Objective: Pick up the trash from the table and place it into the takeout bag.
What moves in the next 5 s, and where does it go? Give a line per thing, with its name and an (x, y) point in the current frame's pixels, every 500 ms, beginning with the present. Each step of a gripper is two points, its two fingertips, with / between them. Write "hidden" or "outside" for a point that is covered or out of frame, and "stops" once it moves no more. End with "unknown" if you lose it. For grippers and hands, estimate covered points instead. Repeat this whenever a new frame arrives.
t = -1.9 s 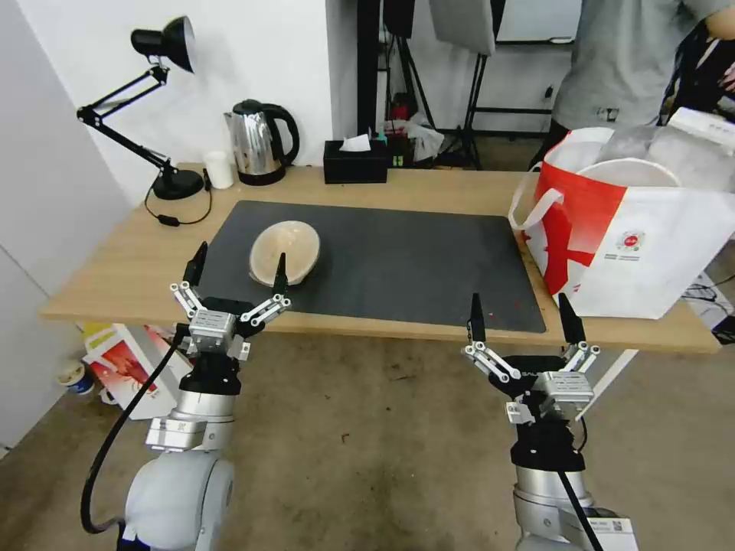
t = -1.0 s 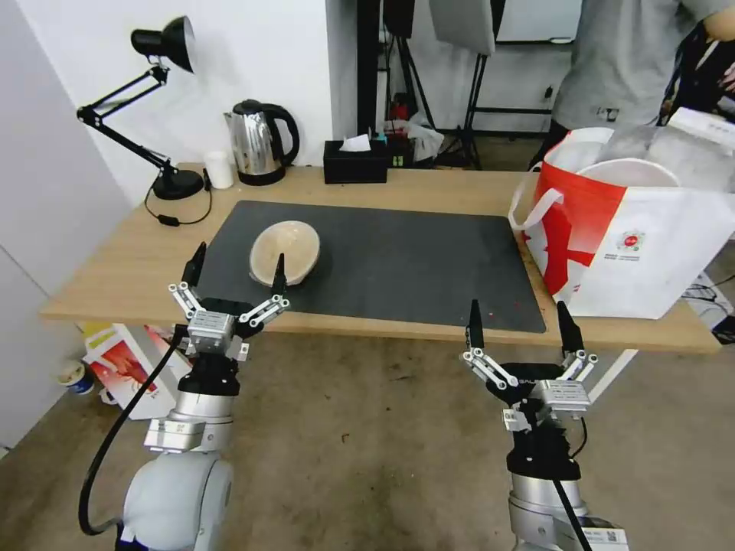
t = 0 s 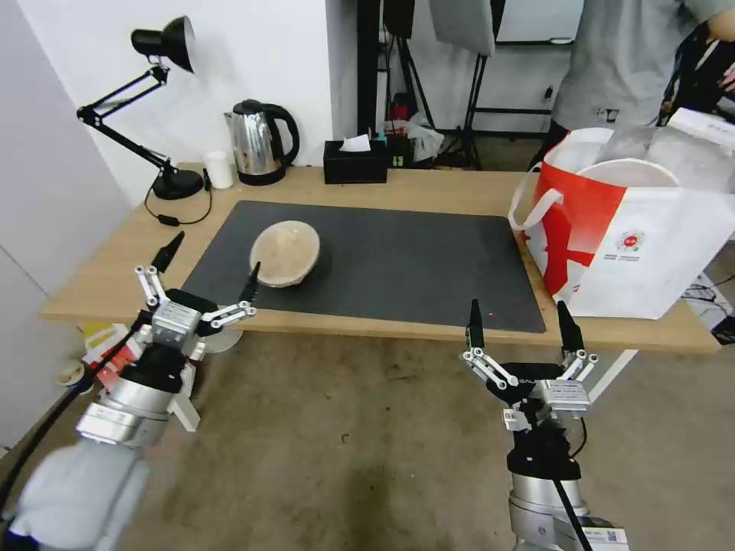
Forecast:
robot's left gripper: (185, 236)/(257, 264) (195, 247)/(252, 288) (228, 263)/(272, 308) (232, 254)/(274, 300) (238, 252)/(279, 297) (243, 253)/(282, 298) (244, 257)/(279, 301) (239, 256)/(274, 299) (233, 252)/(267, 295) (228, 255)/(262, 297) (228, 260)/(261, 300)

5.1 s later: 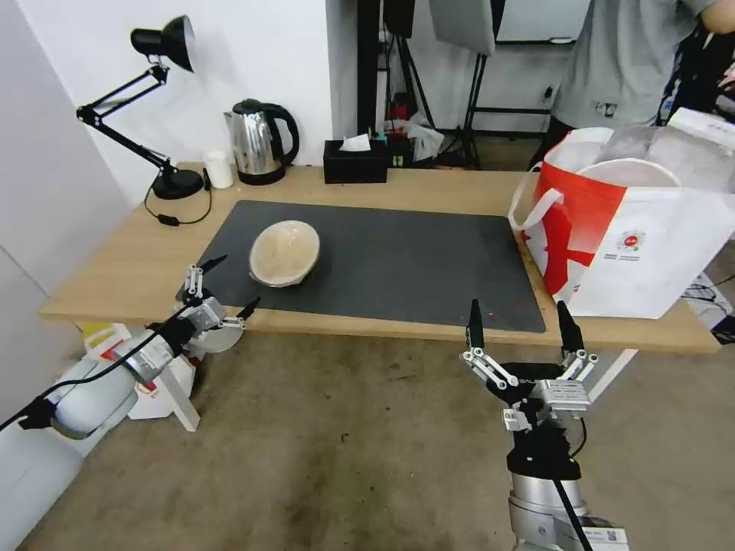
beige disposable bowl: (285, 254) (285, 254) (285, 254) (285, 254) (275, 249) (268, 240) (276, 209) (291, 163) (316, 115) (373, 85) (453, 62)
robot's left gripper: (227, 260)/(259, 300) (232, 253)/(263, 293) (243, 253)/(272, 293) (251, 257)/(273, 291) (263, 268)/(273, 283) (268, 275)/(268, 275) (270, 248)/(271, 248) (284, 188)/(284, 188) (303, 148)/(303, 149) (361, 116)/(361, 116) (430, 97)/(430, 97)

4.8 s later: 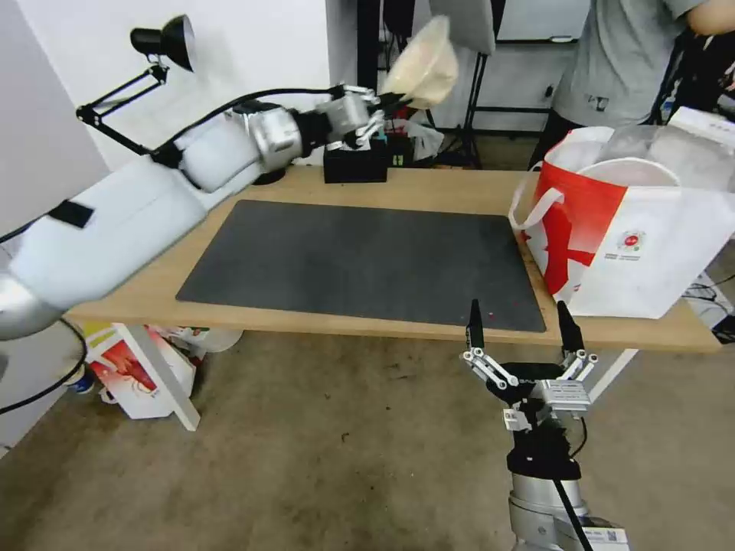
beige disposable bowl: (423, 65) (500, 56) (553, 73) (606, 89) (637, 99) hidden hidden hidden hidden hidden hidden
robot's left gripper: (402, 100)/(402, 100) (479, 88)/(479, 88) (538, 95)/(538, 96) (615, 113)/(615, 114) (614, 133)/(614, 133) (613, 114)/(611, 143) (587, 47)/(593, 118) outside/(496, 50) outside/(347, 16) (145, 41)/(230, 75) (95, 97)/(192, 118)

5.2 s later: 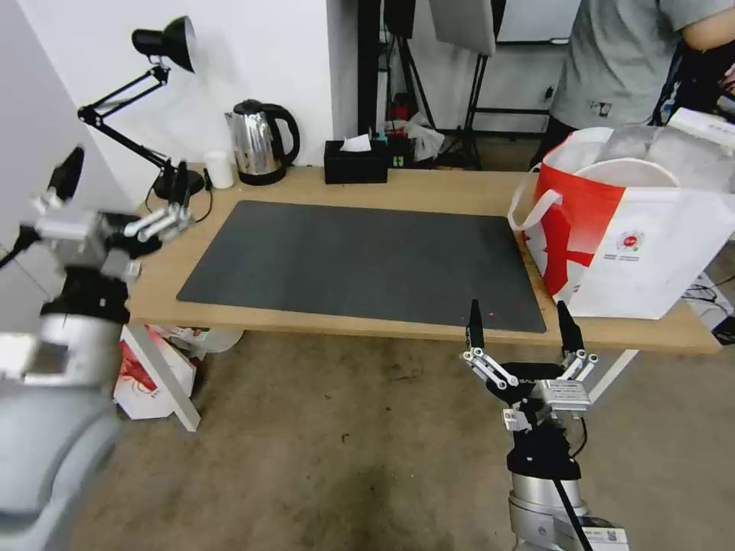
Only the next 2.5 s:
robot's left gripper: (84, 151)/(182, 164) (99, 235)/(188, 234) (146, 267)/(230, 269) (175, 274)/(255, 283) (195, 276)/(274, 290) (200, 280)/(279, 295)

